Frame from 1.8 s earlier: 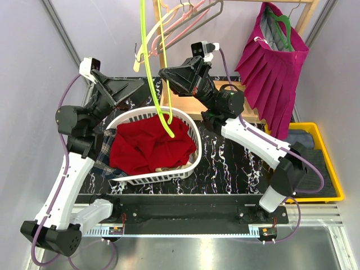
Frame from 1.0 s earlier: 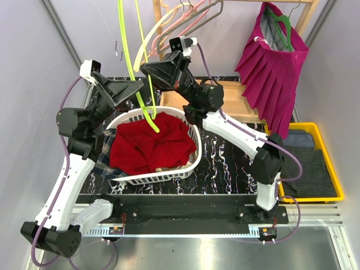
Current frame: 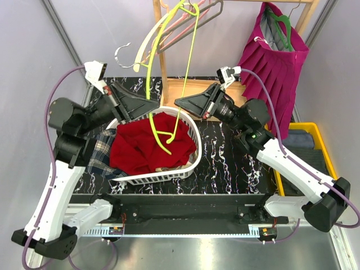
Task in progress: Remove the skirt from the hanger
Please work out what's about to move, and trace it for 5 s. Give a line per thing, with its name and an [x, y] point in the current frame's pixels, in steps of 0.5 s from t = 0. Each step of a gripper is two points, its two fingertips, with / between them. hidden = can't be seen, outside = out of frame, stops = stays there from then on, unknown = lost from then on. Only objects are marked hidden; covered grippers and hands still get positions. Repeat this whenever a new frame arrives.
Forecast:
lime green hanger: [166, 74] [171, 59] [197, 65] [210, 87] [207, 78] [205, 44] [210, 40] [213, 39] [212, 43] [205, 48] [207, 51]
robot's left gripper: [159, 100]/[159, 101] [177, 83]/[178, 83] [196, 90]/[197, 91] [205, 116]/[205, 116] [216, 96]/[216, 96] [210, 57]/[210, 57] [214, 56]/[215, 57] [217, 48]/[218, 48] [215, 57]/[216, 57] stops
robot's right gripper: [176, 101]/[175, 101] [179, 104]/[183, 108] [226, 109]/[225, 100] [224, 113]/[227, 105] [239, 116]/[239, 106] [228, 109]/[230, 101] [221, 108]/[224, 102] [223, 109]/[228, 104] [217, 109]/[231, 107] [190, 114]/[202, 110] [188, 99]/[203, 95]

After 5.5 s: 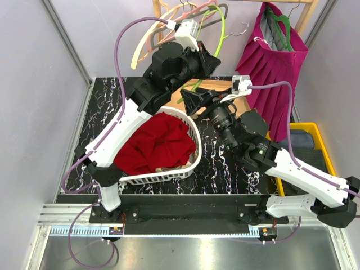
lime green hanger: [209, 52] [211, 53] [213, 52] [220, 54] [225, 55] [231, 57] [237, 60] [241, 60] [229, 47] [217, 34] [218, 34]
robot's left gripper: [218, 61]/[219, 61] [220, 61]/[221, 61] [223, 62]/[224, 62] [228, 64]/[229, 64] [237, 67]/[238, 67] [234, 65]/[235, 65] [207, 62]/[229, 71] [160, 64]/[186, 82] [127, 88]/[152, 104] [125, 95]/[150, 110] [124, 96]/[149, 109]
robot's right gripper: [182, 89]/[196, 88] [187, 85]/[198, 85] [191, 93]/[206, 94] [192, 94]/[201, 95] [197, 91]/[203, 92] [205, 96]/[205, 96] [209, 103]/[209, 103] [226, 90]/[226, 90] [196, 70]/[196, 70] [207, 58]/[207, 58] [208, 62]/[208, 62]

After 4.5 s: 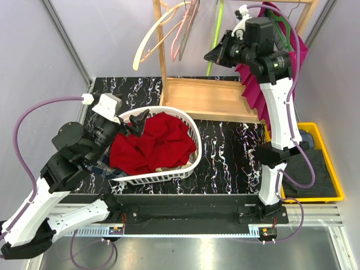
lime green hanger: [216, 33] [218, 34] [224, 37] [233, 40] [237, 40] [235, 40] stops
magenta pleated skirt: [273, 70] [273, 70] [273, 70] [273, 70] [273, 70] [273, 70] [272, 70] [263, 66] [261, 66] [262, 73] [256, 129]
dark green hanger: [281, 29] [281, 29] [281, 29] [281, 29] [281, 29] [281, 29] [281, 29] [280, 27] [279, 25] [279, 31] [266, 91]
robot's left gripper: [125, 96]/[150, 109] [125, 96]/[149, 109] [127, 94]/[151, 107] [127, 92]/[152, 106] [130, 92]/[154, 105] [133, 104]/[155, 117] [139, 117]/[159, 130] [136, 115]/[157, 128] [134, 112]/[155, 124] [130, 111]/[152, 122] [137, 102]/[157, 115]
robot's right gripper: [208, 58]/[208, 58] [208, 63]/[208, 63] [213, 66]/[216, 67] [218, 61]/[235, 66] [290, 61]/[317, 73] [289, 33]/[310, 43] [283, 32]/[297, 40] [277, 40]/[277, 40] [277, 35]/[277, 35] [277, 39]/[277, 39] [267, 100]/[267, 100]

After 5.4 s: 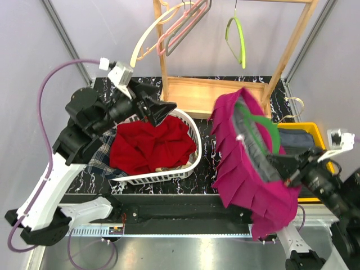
lime green hanger: [237, 39] [230, 36] [227, 36] [228, 37] [228, 38] [226, 37] stops
magenta pleated skirt: [254, 163] [238, 159] [228, 156] [224, 156] [222, 157] [217, 160] [218, 156] [219, 165] [217, 156] [210, 161] [211, 167]
dark green hanger: [263, 134] [249, 132] [242, 132] [241, 132] [240, 132] [238, 135] [236, 131] [238, 141] [234, 131] [230, 138] [227, 143]
robot's left gripper: [160, 89]/[176, 104] [176, 104]/[184, 120] [171, 114]/[177, 131] [144, 127]/[149, 157] [143, 113]/[156, 136] [144, 92]/[157, 114] [162, 110]/[163, 114] [113, 78]/[115, 81] [138, 90]/[139, 117] [179, 68]/[179, 86] [184, 81]/[180, 102]
robot's right gripper: [269, 152]/[269, 152] [251, 164]/[251, 164] [256, 148]/[256, 148] [253, 151]/[253, 151] [253, 151]/[253, 151] [252, 154]/[252, 154] [250, 149]/[250, 149] [251, 158]/[251, 158] [247, 146]/[247, 146] [245, 154]/[245, 154] [244, 158]/[244, 158]

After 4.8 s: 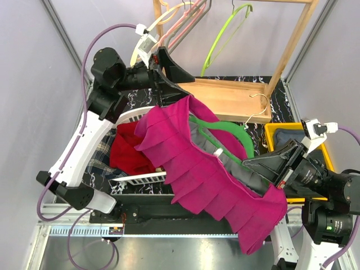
magenta pleated skirt: [213, 168] [209, 166] [208, 165] [206, 163] [205, 154] [219, 153] [216, 150] [212, 146] [212, 143] [217, 145] [220, 147]
dark green hanger: [227, 143] [227, 143] [227, 142] [228, 140] [231, 130] [238, 128] [237, 125] [234, 121] [234, 118] stops
robot's left gripper: [194, 79]/[194, 95] [172, 78]/[167, 102] [182, 86]/[176, 106] [192, 102]/[191, 102] [208, 97]/[208, 97] [236, 117]/[236, 117] [226, 132]/[219, 152] [211, 101]/[204, 129] [191, 77]/[193, 104] [211, 70]/[211, 92] [210, 119]/[205, 122]
robot's right gripper: [244, 158]/[244, 158] [244, 158]/[244, 158] [244, 157]/[244, 157] [244, 154]/[244, 154] [243, 142]/[243, 142] [242, 136]/[242, 136] [243, 124]/[243, 124] [245, 126]/[245, 126] [245, 126]/[245, 126] [246, 123]/[246, 123] [243, 130]/[243, 130]

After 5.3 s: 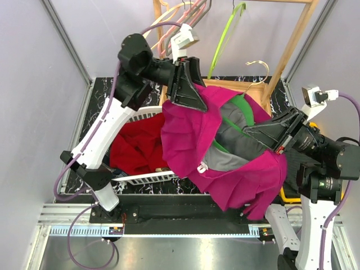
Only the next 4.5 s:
magenta pleated skirt: [223, 147] [162, 113] [143, 120] [150, 89] [141, 96] [133, 103] [126, 110] [132, 117] [138, 123] [143, 129]
dark green hanger: [232, 117] [158, 89] [154, 97] [154, 53] [151, 58] [150, 61] [150, 66] [153, 81] [156, 97] [159, 110]
robot's left gripper: [211, 103]/[206, 107] [128, 63]/[128, 73] [127, 70]/[127, 83] [119, 35]/[123, 43] [113, 39]/[118, 49] [110, 38]/[114, 47] [116, 56]/[119, 64] [125, 76]/[126, 84] [135, 83]/[135, 92] [137, 86]/[136, 94]
robot's right gripper: [246, 125]/[246, 125] [249, 120]/[249, 111] [240, 109]/[239, 104] [201, 110]/[215, 97] [211, 98]/[211, 98] [194, 114]/[194, 114] [181, 137]/[195, 123] [220, 131]/[232, 109] [173, 120]/[183, 104] [169, 112]/[176, 98]

